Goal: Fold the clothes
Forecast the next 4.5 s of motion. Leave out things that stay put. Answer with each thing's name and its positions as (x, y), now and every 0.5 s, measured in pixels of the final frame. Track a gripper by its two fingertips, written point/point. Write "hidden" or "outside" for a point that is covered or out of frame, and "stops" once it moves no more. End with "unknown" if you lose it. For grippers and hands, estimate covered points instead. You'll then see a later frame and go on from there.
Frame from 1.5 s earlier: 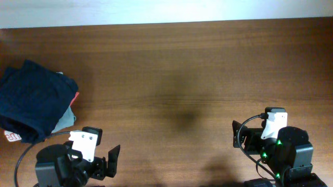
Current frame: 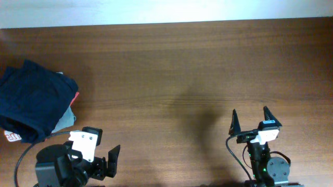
robot's left gripper: (90, 140)/(120, 147) (90, 140)/(120, 147) (90, 140)/(120, 147) (90, 140)/(120, 147) (88, 123)/(118, 129) (85, 115)/(115, 119) (86, 117)/(115, 121) stops
robot's right gripper: (235, 109)/(264, 107) (229, 115)/(257, 111) stops

